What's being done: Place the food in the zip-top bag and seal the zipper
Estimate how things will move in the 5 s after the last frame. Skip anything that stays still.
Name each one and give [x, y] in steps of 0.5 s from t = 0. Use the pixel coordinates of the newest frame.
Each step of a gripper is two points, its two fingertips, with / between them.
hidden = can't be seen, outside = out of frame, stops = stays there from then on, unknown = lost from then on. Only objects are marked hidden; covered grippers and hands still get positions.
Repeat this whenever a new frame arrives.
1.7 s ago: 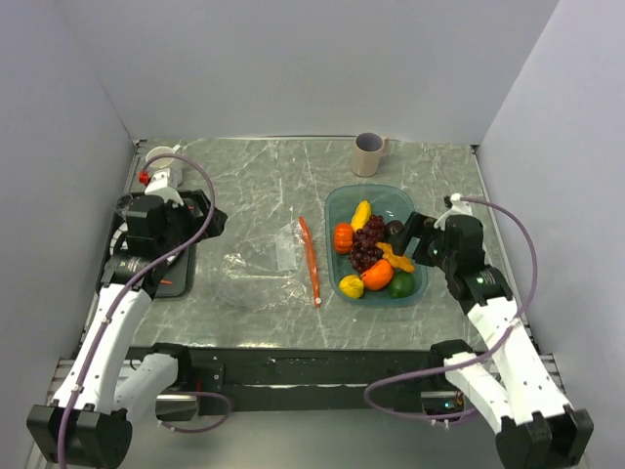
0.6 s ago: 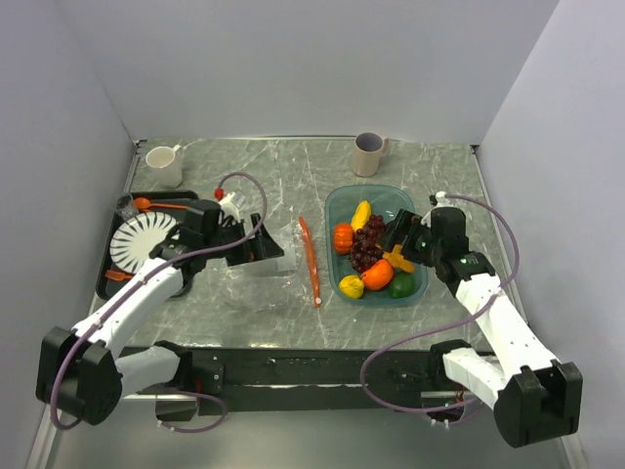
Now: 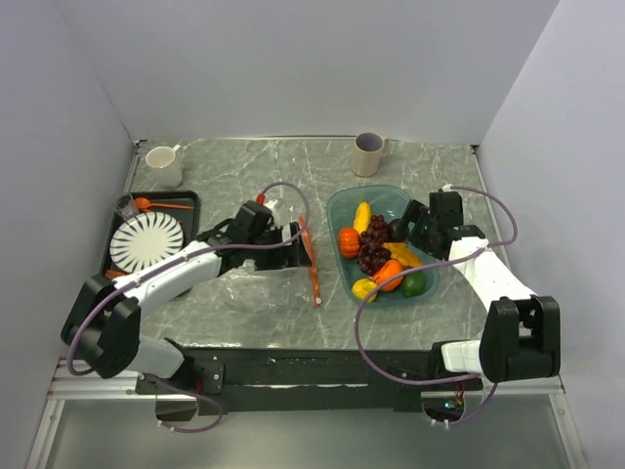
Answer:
robot's left gripper: [283, 266]/[310, 263] [286, 261]/[317, 258] [289, 256]/[318, 254] [295, 256]/[313, 254] [299, 257]/[315, 257] [303, 263]/[303, 263] [302, 252]/[302, 252] [298, 255]/[298, 255] [297, 253]/[297, 253] [262, 248]/[262, 248] [262, 252]/[262, 252]
robot's right gripper: [396, 234]/[423, 248] [397, 216]/[424, 227] [394, 220]/[421, 231] [394, 223]/[421, 234] [393, 225]/[420, 235] [385, 234]/[408, 243] [336, 251]/[349, 254] [309, 258]/[322, 260] [305, 258]/[306, 259] [314, 258]/[314, 258] [304, 251]/[320, 253]

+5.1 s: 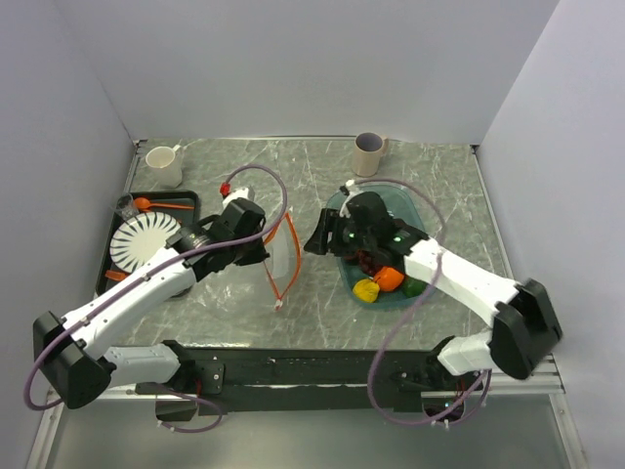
clear zip-top bag with orange zipper: [251, 271] [253, 270] [255, 269] [256, 269] [256, 269] [258, 269] [261, 269] [265, 270] [270, 275] [270, 279] [270, 282]
bunch of purple grapes: [374, 245] [374, 245] [374, 246] [373, 244] [365, 237] [353, 238] [333, 251] [322, 254] [313, 261] [310, 268] [304, 278]
yellow-orange ginger root: hidden [404, 255] [403, 253] [401, 249] [396, 249] [392, 252] [387, 254] [385, 254] [385, 254] [385, 254] hidden
robot's left gripper: [264, 252]/[264, 252] [272, 253]/[272, 253] [276, 252]/[276, 252] [277, 252]/[277, 252] [277, 252]/[277, 252] [281, 253]/[281, 253] [285, 253]/[285, 253] [290, 254]/[290, 254] [296, 258]/[296, 258] stops
robot's right gripper: [305, 247]/[323, 249] [358, 229]/[388, 238] [364, 236]/[389, 247] [365, 238]/[372, 240] [372, 219]/[374, 220] [353, 224]/[355, 225] [328, 240]/[330, 240] [314, 240]/[316, 240] [305, 250]/[307, 250] [301, 258]/[302, 258] [292, 267]/[298, 267]

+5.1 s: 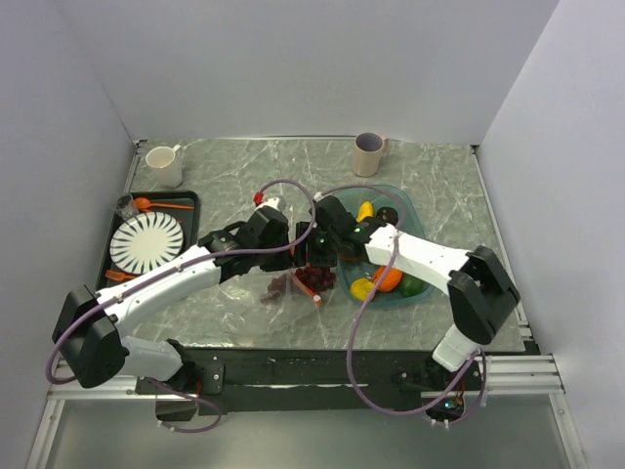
clear zip-top bag with orange zipper: [270, 283] [270, 288] [267, 288] [267, 289] [265, 287] [255, 282] [250, 278] [251, 277] [253, 279] stops
bunch of purple grapes: [302, 281] [300, 284] [294, 287] [291, 285] [289, 284] [278, 284] [271, 284] stops
yellow pear: [362, 289] [362, 289] [371, 288] [376, 287] stops
green lime: [411, 282] [411, 282] [417, 279] [421, 276] hidden hidden hidden hidden hidden [421, 275] [421, 275]
robot's left gripper: [293, 262]/[293, 262] [284, 270]/[284, 270] [275, 276]/[275, 276] [280, 275]/[280, 275] [284, 271]/[284, 271] [284, 261]/[284, 261] [284, 261]/[284, 261] [278, 262]/[278, 262] [280, 266]/[280, 266] stops
robot's right gripper: [290, 265]/[309, 266] [304, 264]/[325, 265] [302, 277]/[325, 279] [307, 275]/[307, 275] [294, 274]/[294, 274] [279, 281]/[279, 281] [272, 283]/[282, 283] [289, 262]/[307, 262] [294, 272]/[311, 272] [296, 261]/[310, 262] [293, 267]/[300, 267]

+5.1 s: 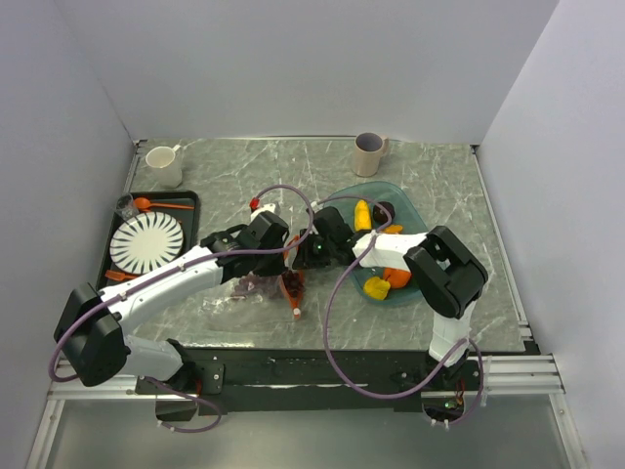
clear zip-top bag with orange zipper: [254, 281] [258, 276] [252, 257] [254, 250] [266, 257] [272, 260] stops
bunch of purple grapes: [269, 285] [271, 281] [240, 274] [231, 272] [249, 276] [258, 278] stops
yellow pear: [377, 287] [377, 287] [377, 287] [377, 287] [377, 287] [377, 287] [373, 288] [362, 290] [352, 286] stops
round orange fruit: [397, 272] [397, 272] [397, 272] [397, 272] [397, 272] [397, 272] [395, 274] [386, 281] [377, 282] stops
green lime: [421, 275] [421, 275] [421, 275] [421, 275] [421, 275] [421, 275] [419, 277] [412, 284] [402, 287] stops
yellow-orange ginger root: [389, 239] [390, 240] [390, 244] [391, 247] [391, 248] hidden hidden hidden [388, 257] stops
robot's left gripper: [283, 267]/[283, 267] [274, 265]/[274, 265] [241, 226]/[241, 226] [241, 231]/[241, 231] [265, 242]/[265, 242] [277, 236]/[277, 236] [277, 238]/[277, 238] stops
robot's right gripper: [293, 266]/[298, 266] [298, 258]/[298, 258] [297, 224]/[297, 224] [295, 234]/[295, 234] [318, 232]/[348, 231] [362, 265]/[387, 269] [356, 269]/[376, 272] [340, 272]/[359, 274] [342, 243]/[366, 247] [338, 242]/[365, 246] [337, 238]/[361, 243]

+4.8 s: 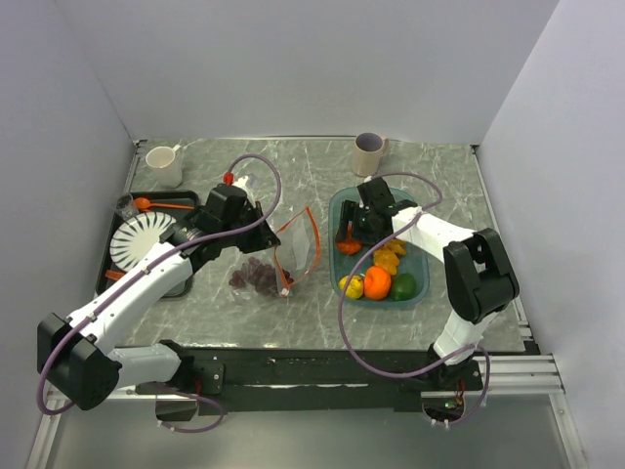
small orange pumpkin: [349, 241] [349, 242] [349, 242] [349, 242] [349, 242] [351, 237] [351, 229] [315, 242] [297, 251] [276, 251] [258, 249]
robot's right gripper: [338, 239]/[362, 244] [339, 240]/[361, 245] [332, 237]/[359, 240] [336, 234]/[363, 241] [337, 238]/[363, 245] [338, 237]/[361, 243] [342, 227]/[366, 233] [304, 244]/[327, 244] [282, 238]/[307, 236] [312, 222]/[344, 222] [353, 265]/[384, 269]

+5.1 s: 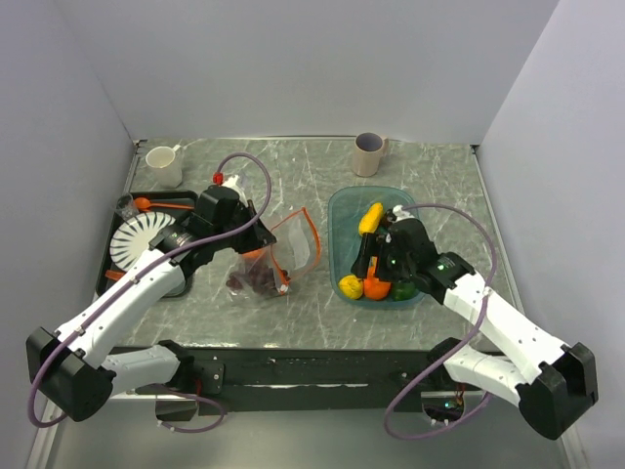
yellow pear: [352, 286] [352, 286] [352, 286] [352, 274] [338, 259] [317, 255] [293, 245] [286, 248] [284, 257] stops
robot's right gripper: [353, 269]/[381, 272] [345, 285]/[367, 284] [354, 284]/[357, 284] [357, 270]/[359, 270] [350, 258]/[352, 258] [324, 254]/[327, 254] [304, 247]/[306, 247] [289, 251]/[312, 245] [350, 263]/[383, 265] [366, 273]/[396, 280] [365, 284]/[389, 289]

